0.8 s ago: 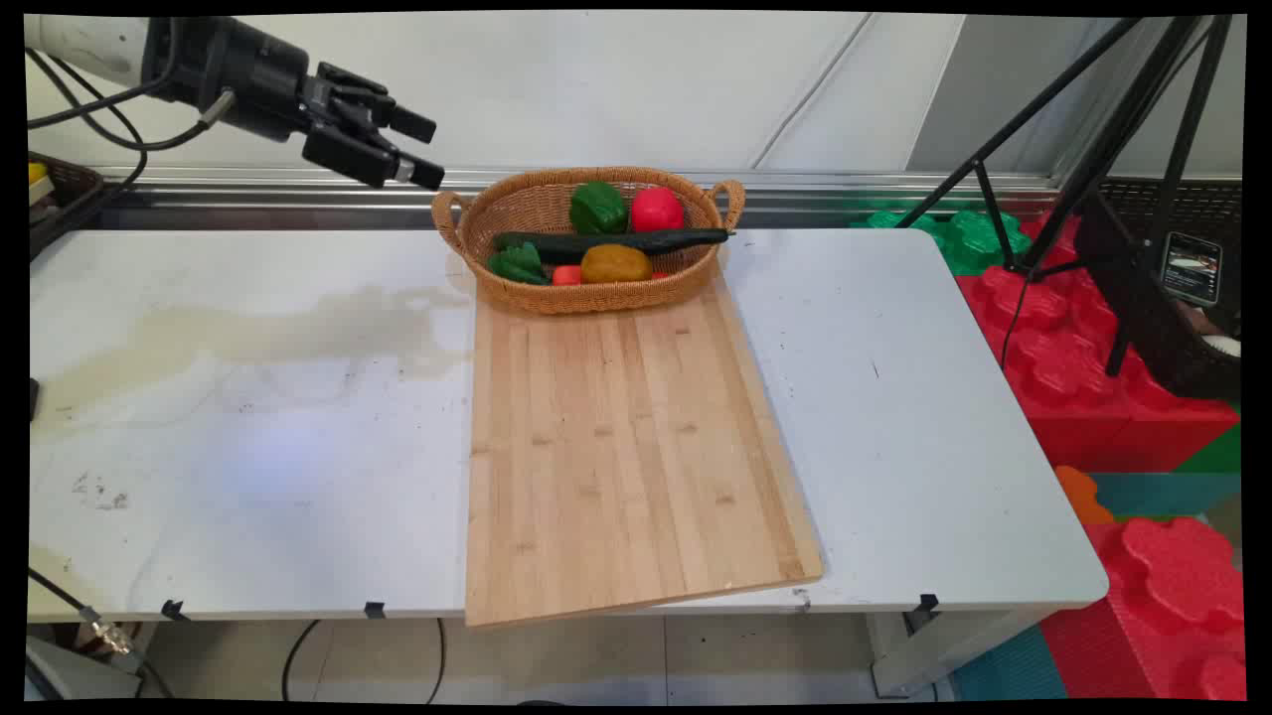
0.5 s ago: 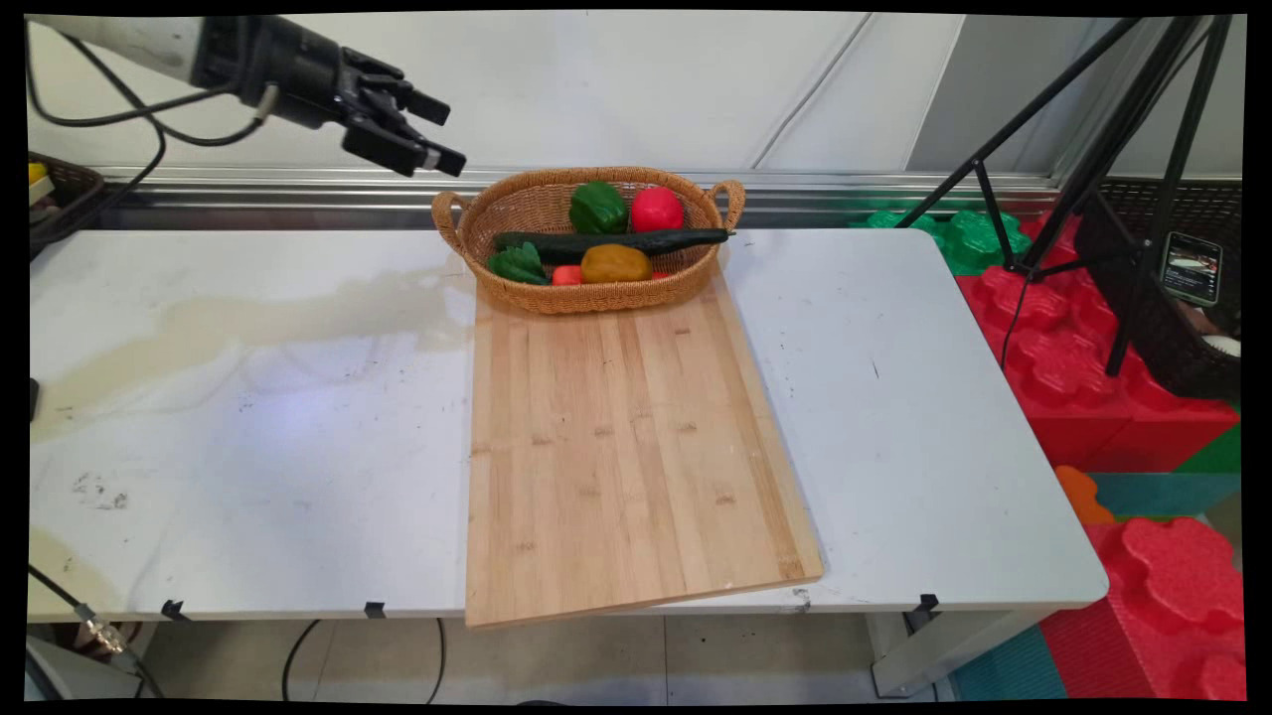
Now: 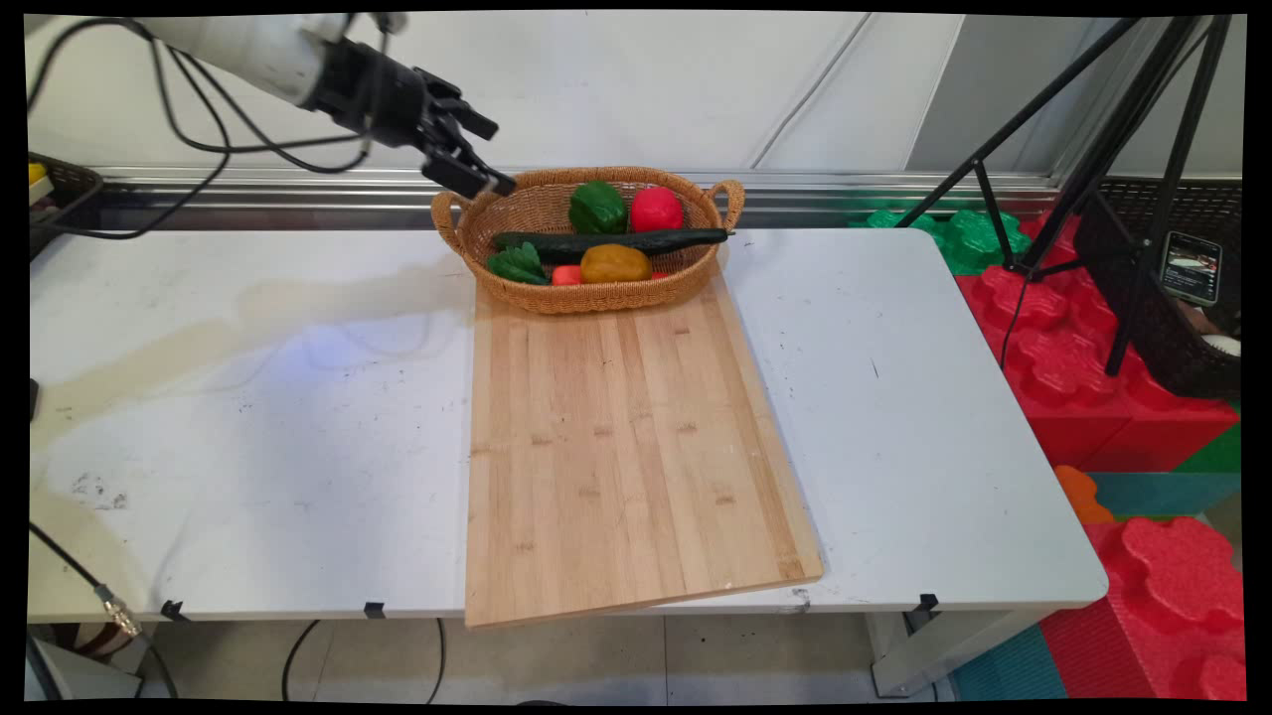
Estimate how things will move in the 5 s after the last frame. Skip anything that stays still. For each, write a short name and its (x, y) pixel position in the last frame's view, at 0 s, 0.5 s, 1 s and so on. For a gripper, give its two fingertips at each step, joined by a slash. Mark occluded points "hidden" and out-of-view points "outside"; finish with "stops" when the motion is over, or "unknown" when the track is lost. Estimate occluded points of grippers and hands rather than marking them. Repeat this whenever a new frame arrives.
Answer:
long dark green cucumber: (610, 244) (610, 244) (610, 244) (610, 244) (609, 243) (606, 237) (606, 224) (610, 193) (617, 222) (624, 255) (637, 317)
black two-finger gripper: (513, 189)/(495, 131) (541, 232)/(530, 172) (552, 243)/(545, 188) (561, 253)/(557, 202) (568, 258)/(566, 216) (568, 251)/(566, 227) (562, 236)/(560, 212) (559, 208)/(555, 183) (555, 242)/(553, 213) (552, 279)/(551, 248) (562, 340)/(562, 308)

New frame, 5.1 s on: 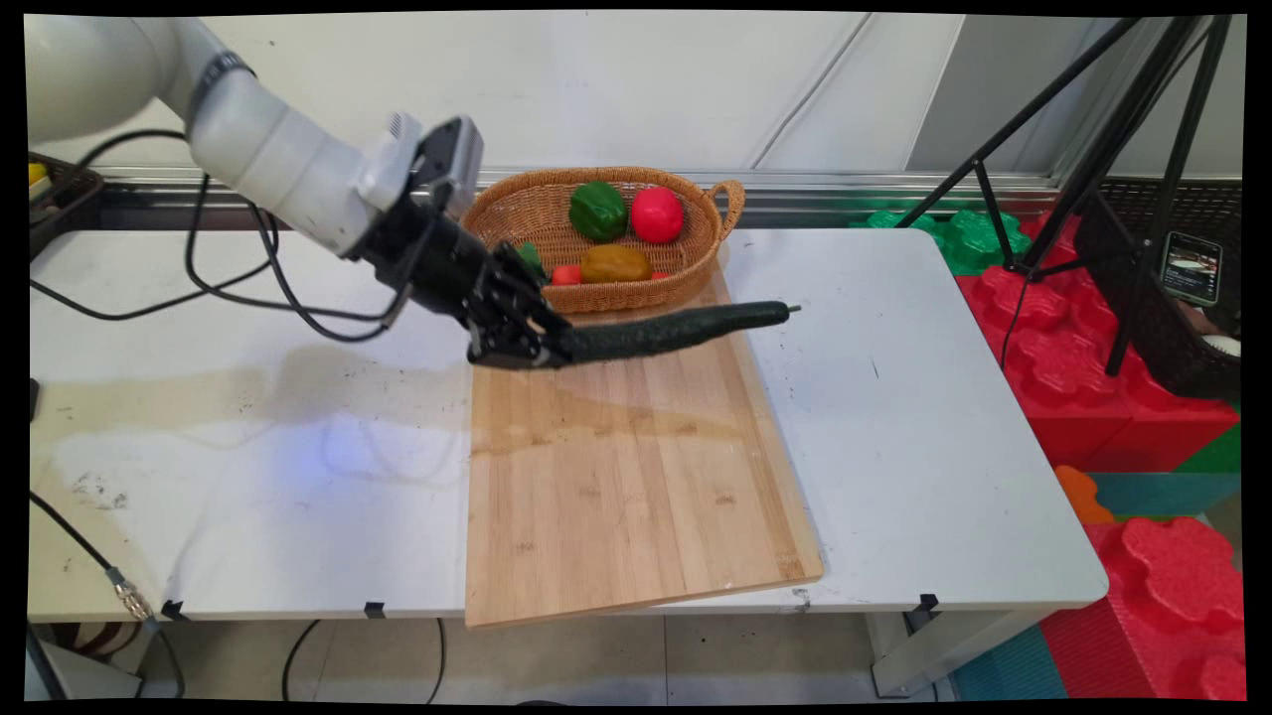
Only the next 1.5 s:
long dark green cucumber: (642, 338) (648, 386) (645, 416) (642, 443)
black two-finger gripper: (566, 360)/(566, 328) (587, 404)/(585, 372) (591, 436)/(588, 391) (594, 465)/(590, 407)

